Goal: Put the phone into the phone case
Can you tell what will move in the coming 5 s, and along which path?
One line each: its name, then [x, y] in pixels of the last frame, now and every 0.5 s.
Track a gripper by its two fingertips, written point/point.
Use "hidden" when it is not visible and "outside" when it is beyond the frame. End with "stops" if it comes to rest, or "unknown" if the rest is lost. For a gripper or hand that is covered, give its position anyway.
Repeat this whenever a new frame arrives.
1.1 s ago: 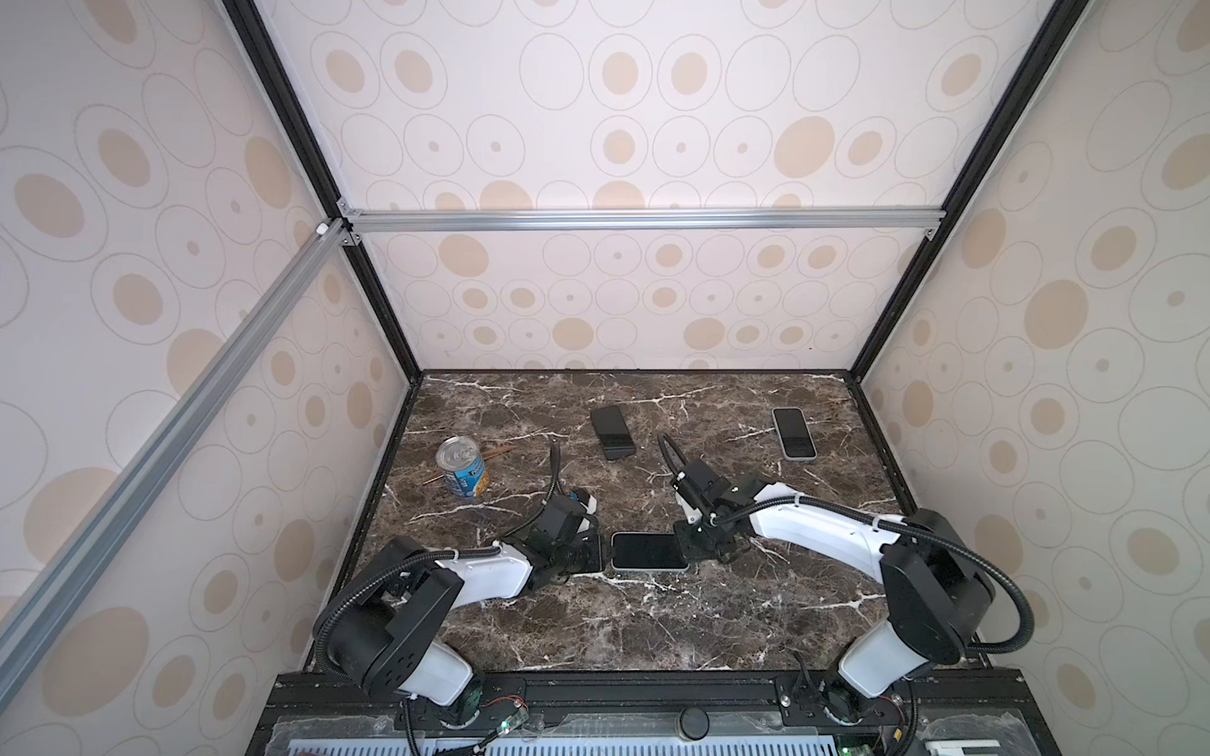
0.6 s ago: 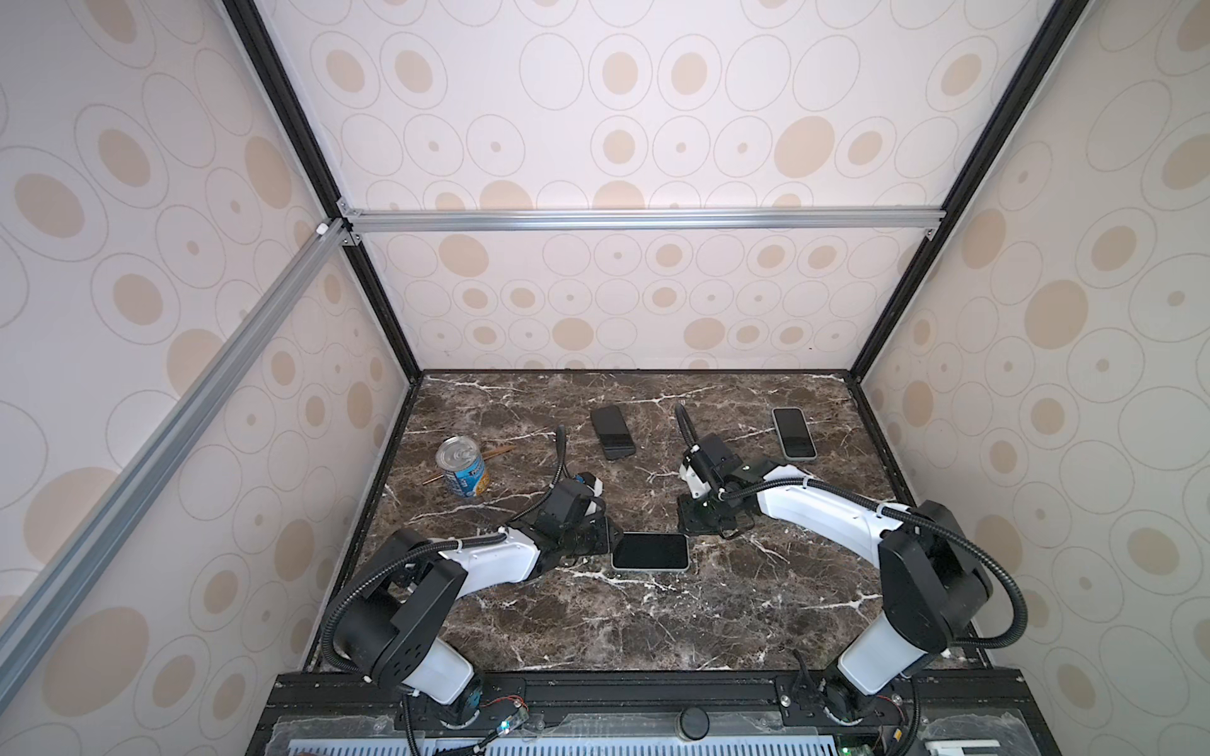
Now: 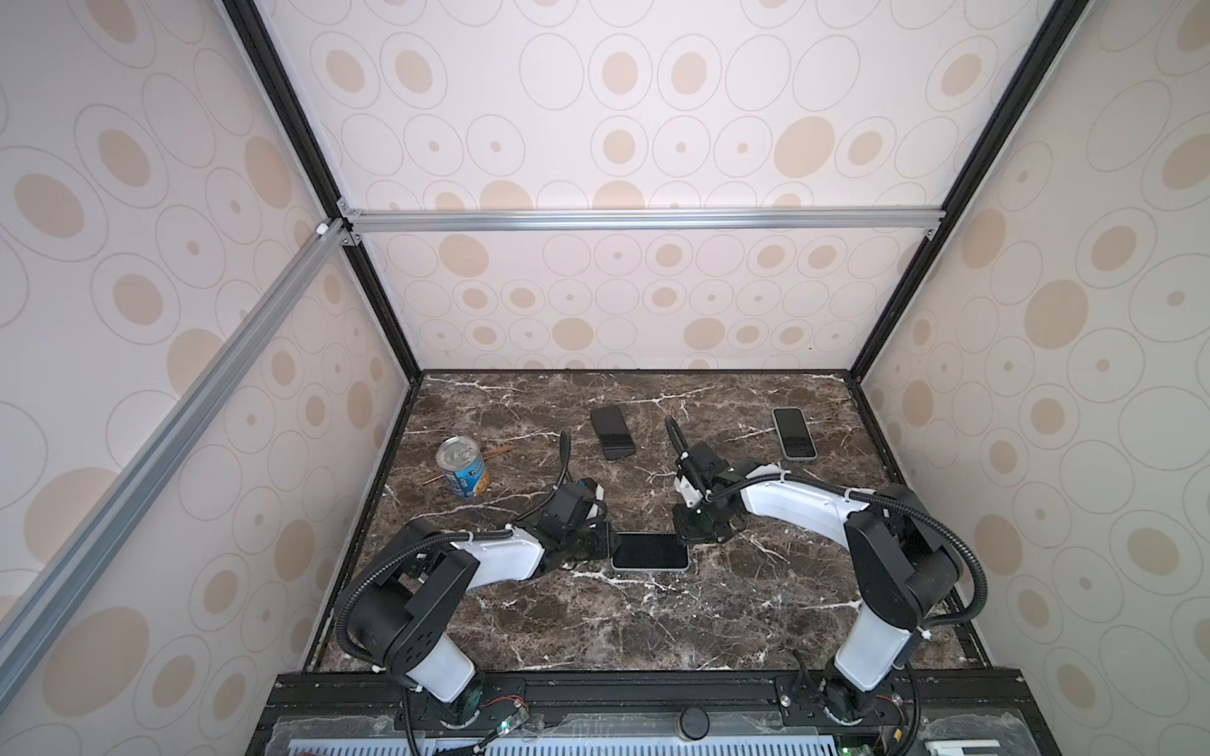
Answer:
phone in light-edged case: [648, 552] [648, 552] [648, 552] [648, 552] [648, 552] [648, 552] [648, 552] [648, 552] [648, 552] [649, 551] [661, 531]
robot's left gripper: [613, 539]/[620, 539] [614, 540]/[620, 540] [614, 543]/[619, 542] [614, 543]/[620, 543] [614, 538]/[619, 537] [578, 466]/[598, 469] [548, 482]/[582, 512] [560, 520]/[590, 569] stops
robot's right gripper: [679, 541]/[684, 540] [683, 540]/[688, 540] [684, 541]/[688, 541] [684, 543]/[687, 542] [683, 546]/[691, 542] [643, 499]/[671, 477] [644, 549]/[652, 496] [663, 577]/[659, 528] [661, 581]/[656, 535] [657, 579]/[653, 536] [659, 556]/[663, 524]

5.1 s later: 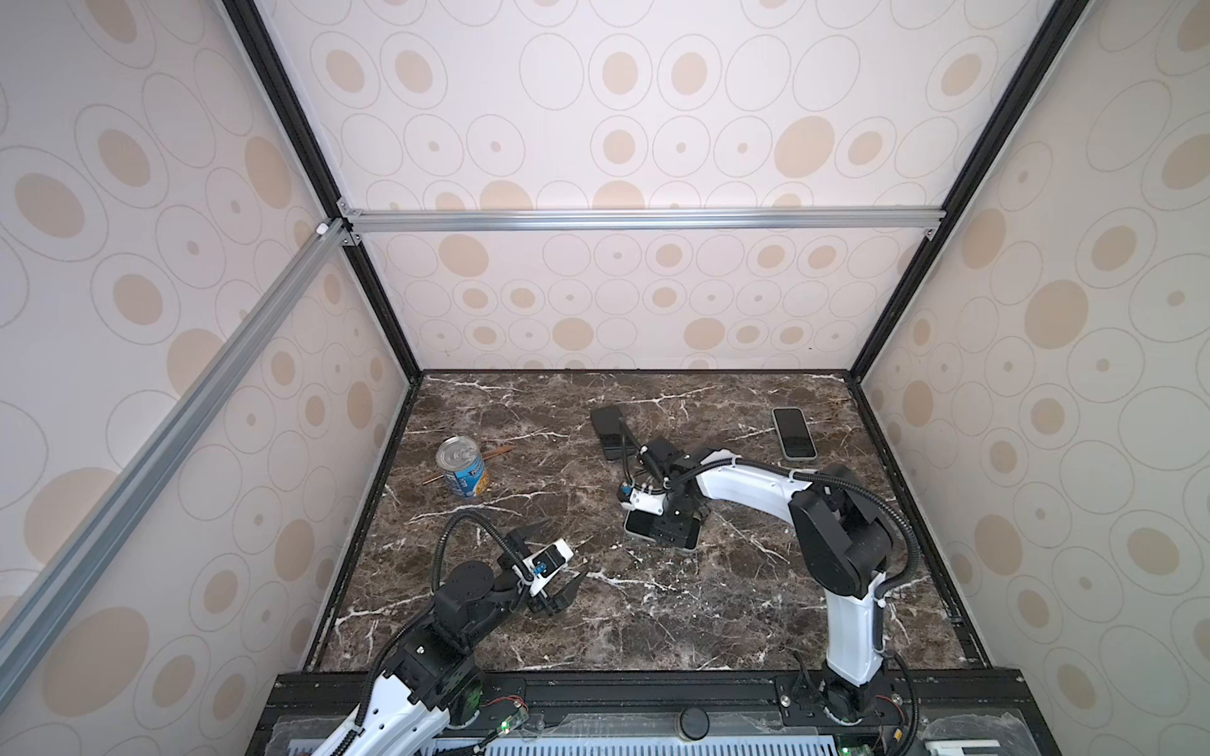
phone in light-edged case: [664, 527] [711, 469] [696, 444] stops
robot's left gripper: [554, 522]/[586, 567] [555, 523]/[586, 568] [554, 522]/[586, 566] [549, 518]/[582, 561] [533, 466]/[581, 490] [469, 426]/[522, 425] [455, 469]/[505, 462] stops
robot's right gripper: [664, 543]/[672, 513] [698, 477]/[725, 467] [680, 450]/[710, 447] [673, 444]/[711, 442] [718, 413]/[764, 411] [791, 486]/[843, 488] [775, 505]/[823, 504] [761, 490]/[807, 484] [752, 482]/[796, 472] [763, 466]/[806, 462] [764, 470]/[806, 468]

